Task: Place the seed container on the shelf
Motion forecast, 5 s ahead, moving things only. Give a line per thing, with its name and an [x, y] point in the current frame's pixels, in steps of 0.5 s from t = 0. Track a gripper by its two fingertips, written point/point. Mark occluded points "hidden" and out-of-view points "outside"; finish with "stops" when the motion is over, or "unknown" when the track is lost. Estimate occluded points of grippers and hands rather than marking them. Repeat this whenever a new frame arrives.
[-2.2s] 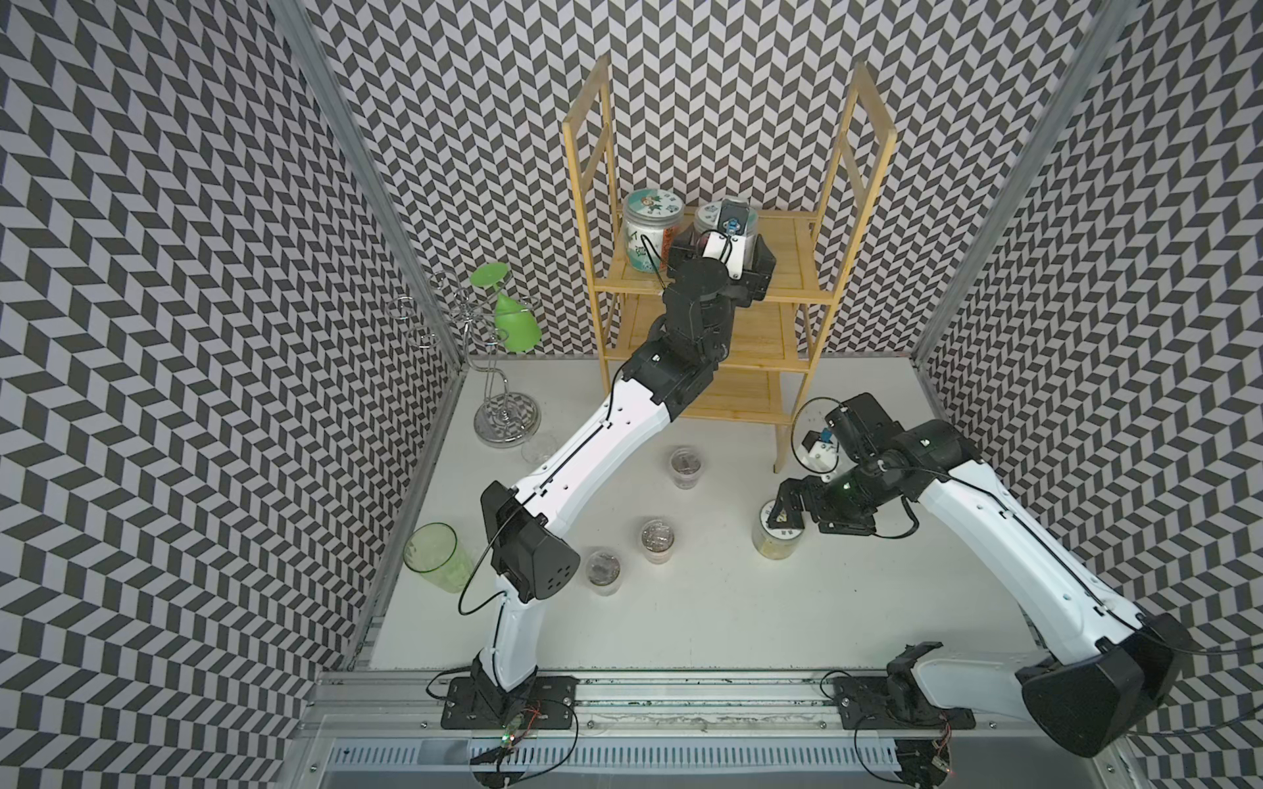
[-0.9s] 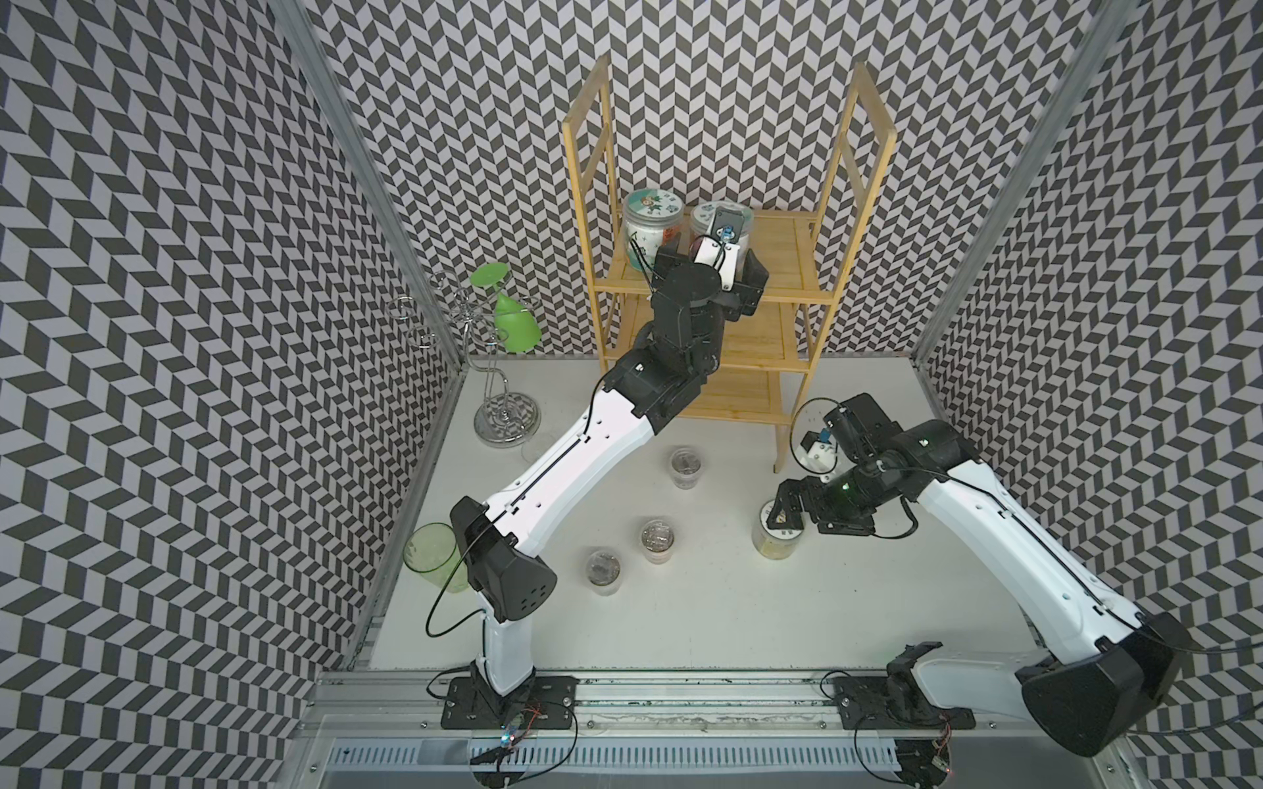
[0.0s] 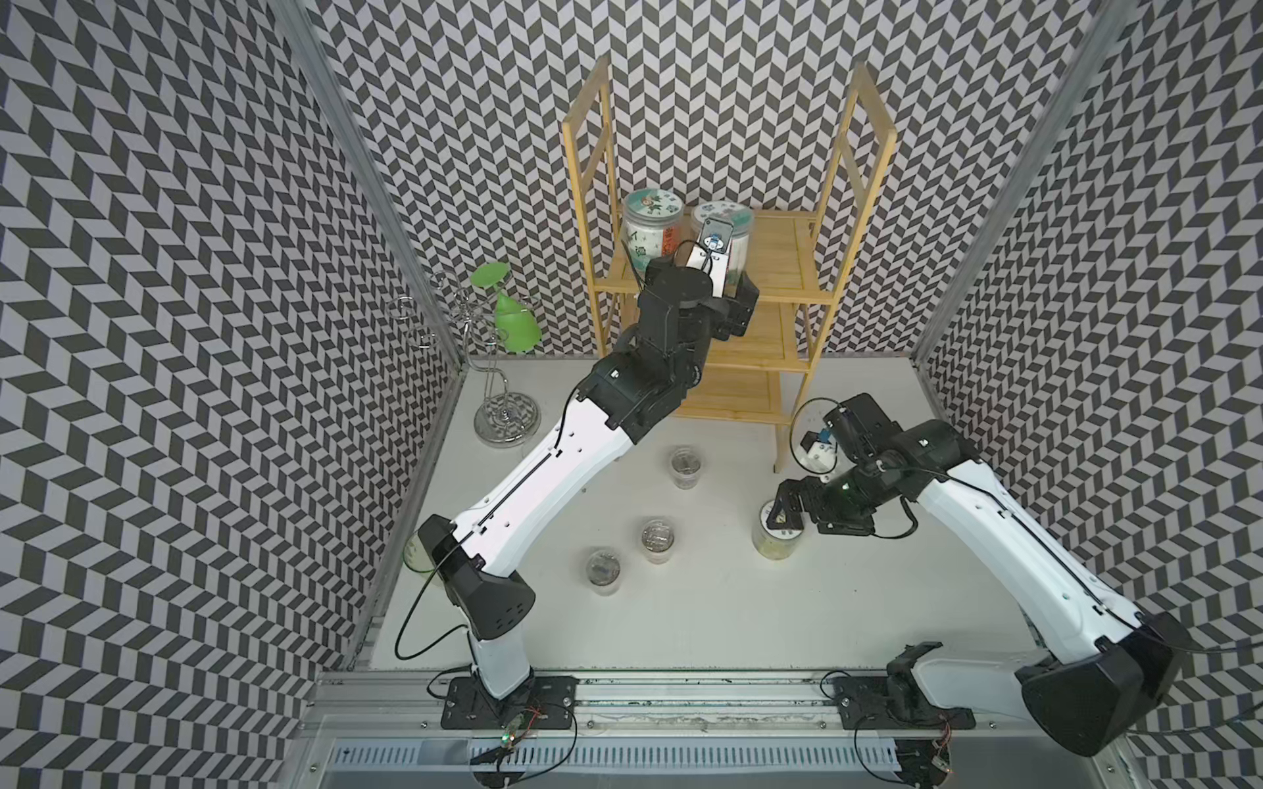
robot's left gripper: [676, 256]/[741, 274] [675, 247]/[737, 263] [677, 240]/[736, 255] [679, 236]/[738, 251] [679, 233]/[743, 249] [656, 251]/[727, 271] [606, 302]/[678, 323] [641, 364]/[698, 392] [712, 429]/[753, 458] [756, 450]/[800, 476] [768, 490]/[817, 525]
robot's right gripper: [769, 525]/[817, 531] [769, 525]/[817, 530] [769, 525]/[817, 530] [769, 525]/[817, 530] [768, 525]/[817, 531] [765, 520]/[814, 526] [772, 512]/[824, 519] [795, 508]/[849, 532] [849, 495]/[892, 545] [876, 501]/[908, 561] [893, 498]/[927, 558]

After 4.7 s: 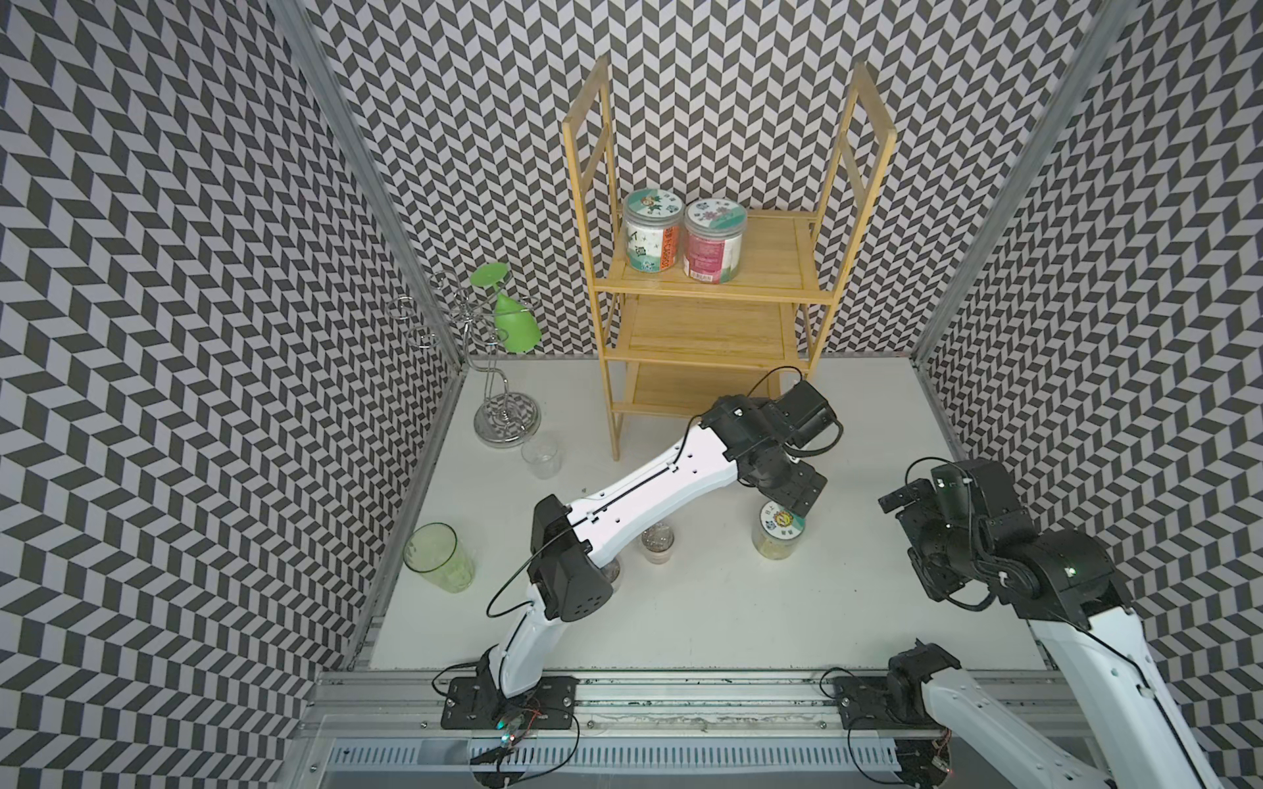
yellow-label seed jar: [778, 529] [778, 529] [778, 529] [776, 529] [775, 529] [772, 529] [764, 520] [739, 483] [707, 470] [692, 469] [690, 471]
robot's left gripper: [761, 472]/[808, 500] [769, 492]/[816, 527] [764, 497]/[809, 532] [762, 495]/[806, 528] [762, 504]/[802, 535] [759, 509]/[796, 538] [754, 503]/[793, 532] [709, 457]/[757, 477] [672, 453]/[721, 469] [654, 450]/[703, 465] [657, 453]/[705, 469]
robot's right gripper: [883, 500]/[915, 560] [896, 497]/[933, 555] [897, 496]/[938, 552] [895, 491]/[937, 545] [894, 490]/[937, 543] [893, 489]/[936, 541] [885, 480]/[930, 528] [853, 458]/[897, 478] [782, 509]/[826, 476] [725, 558]/[757, 499] [704, 528]/[742, 474]

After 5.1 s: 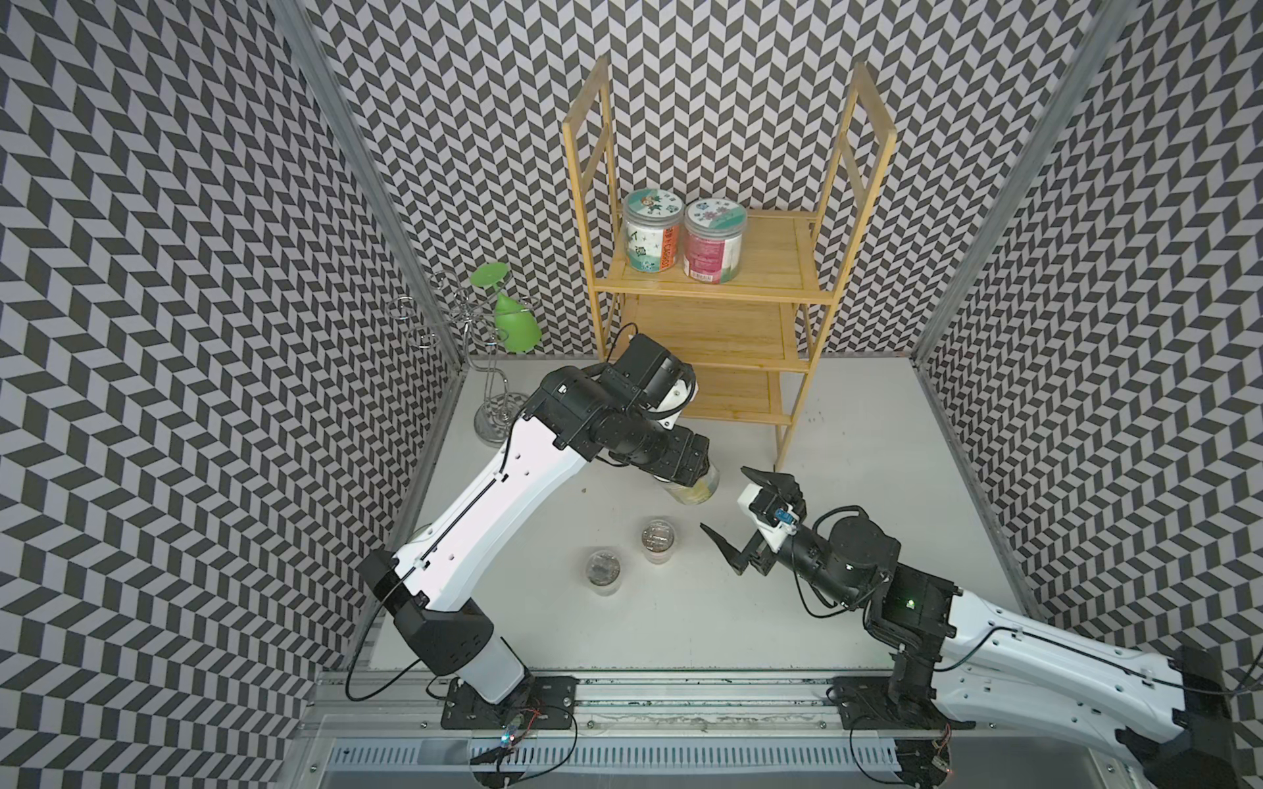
yellow-label seed jar: [691, 471] [693, 473] [697, 477] [699, 477] [702, 475] [705, 469] [707, 467] [716, 448] [725, 442] [747, 384] [759, 316]
robot's left gripper: [658, 454]/[705, 470] [661, 455]/[708, 472] [665, 459]/[712, 476] [667, 461]/[715, 477] [666, 458]/[715, 472] [672, 449]/[722, 463] [674, 449]/[724, 462] [683, 469]/[740, 486] [631, 428]/[693, 436] [547, 401]/[615, 397] [541, 406]/[605, 398]
robot's right gripper: [702, 524]/[742, 472] [688, 517]/[724, 466] [680, 505]/[716, 455] [675, 500]/[711, 451] [672, 492]/[710, 445] [676, 479]/[719, 437] [681, 476]/[721, 438] [695, 464]/[737, 432] [702, 468]/[744, 436] [714, 422]/[760, 392] [723, 330]/[778, 313]

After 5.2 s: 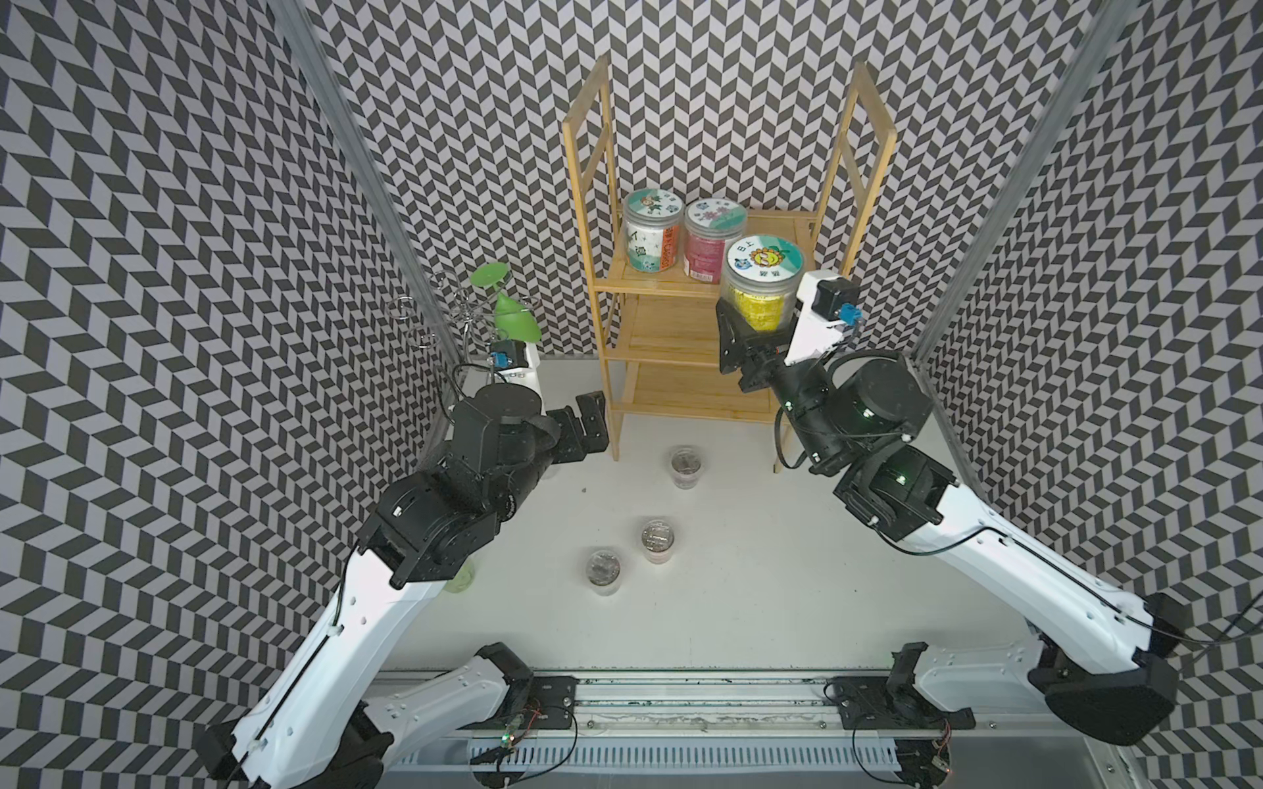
yellow-label seed jar: [762, 286] [776, 252] [789, 225] [797, 216] [794, 218] [788, 223] [789, 223] [786, 234] stops
robot's right gripper: [722, 302]/[779, 293] [739, 266]/[797, 266] [752, 238]/[811, 243] [765, 225]/[823, 234] [764, 232]/[820, 241] stops

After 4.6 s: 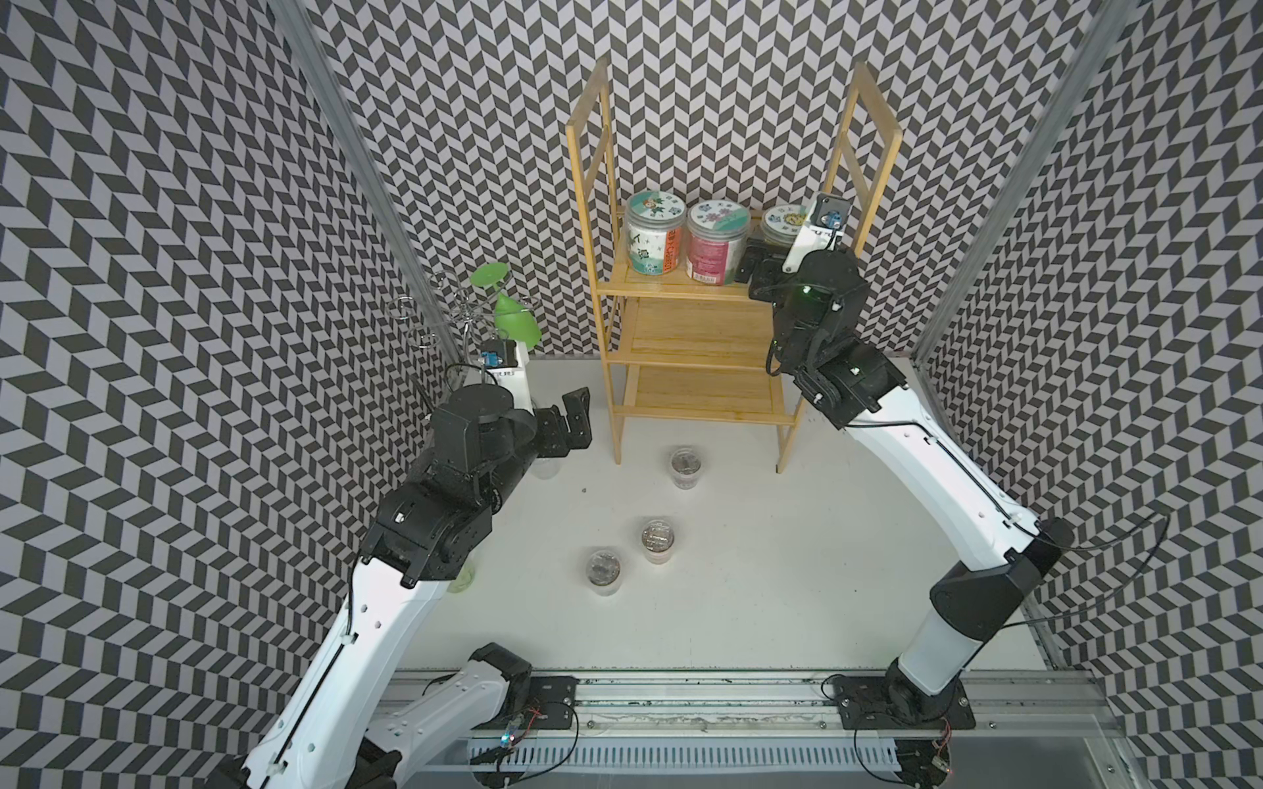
robot's left gripper: [523, 396]/[586, 392] [523, 395]/[586, 391] [523, 395]/[586, 392] [522, 395]/[586, 392] [522, 395]/[586, 392] [522, 395]/[586, 392] [523, 394]/[587, 393] [519, 393]/[584, 392] [517, 393]/[582, 391] [517, 386]/[583, 384] [509, 373]/[577, 370]
robot's right gripper: [756, 229]/[823, 242] [756, 236]/[822, 248] [754, 239]/[822, 248] [751, 250]/[818, 257] [762, 255]/[832, 260] [772, 261]/[841, 264] [784, 265]/[832, 266] [777, 261]/[823, 263] [778, 252]/[825, 255] [773, 257]/[826, 259] [795, 291]/[849, 289]

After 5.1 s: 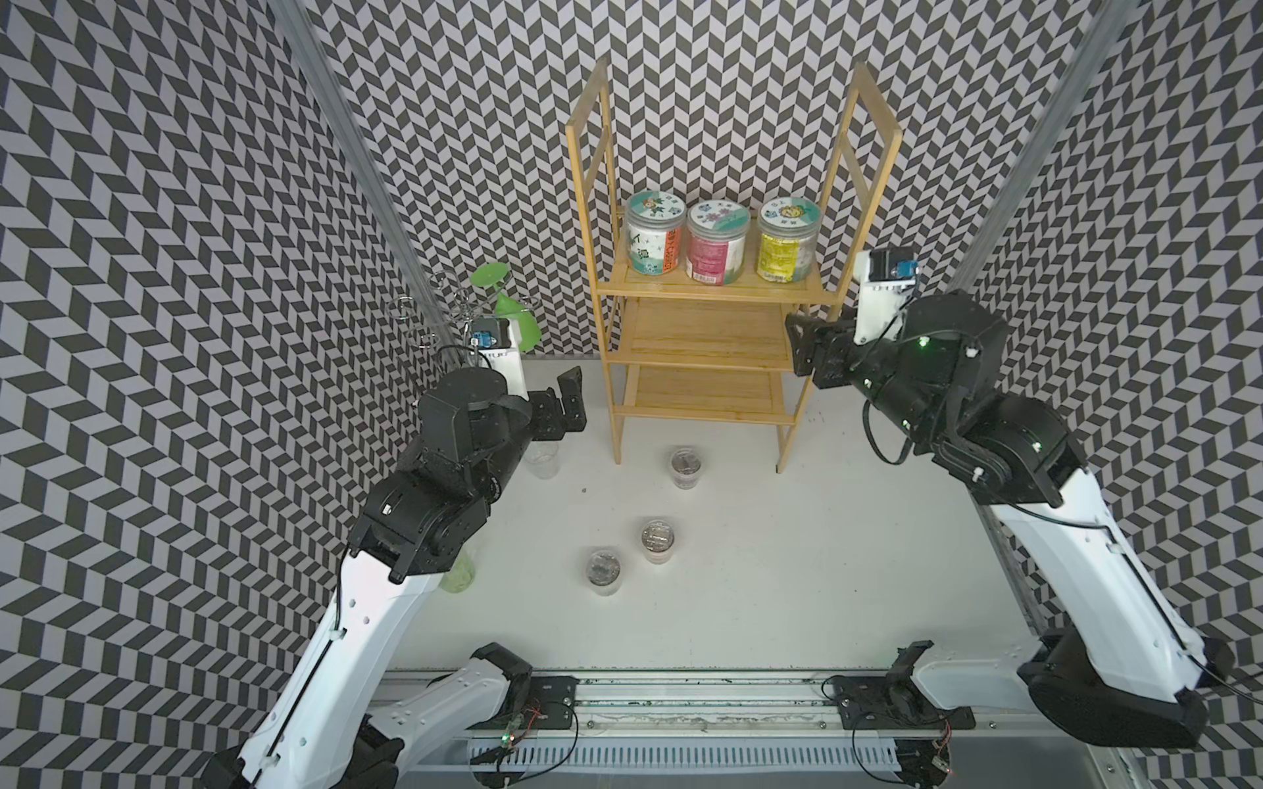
robot's left gripper: [510, 374]/[578, 371] [506, 394]/[574, 392] [515, 437]/[577, 434] [533, 523]/[591, 519] [557, 567]/[614, 562] [568, 575]/[624, 572] [576, 579]/[631, 579] [580, 577]/[631, 579] [581, 578]/[627, 582] [583, 581]/[622, 584] [580, 560]/[619, 563]
robot's right gripper: [787, 319]/[840, 314] [785, 434]/[832, 429] [768, 486]/[813, 483] [761, 512]/[805, 507] [764, 521]/[808, 516] [768, 522]/[811, 517] [770, 521]/[815, 513] [770, 520]/[816, 512] [769, 518]/[814, 510] [769, 518]/[814, 510] [765, 516]/[806, 502]

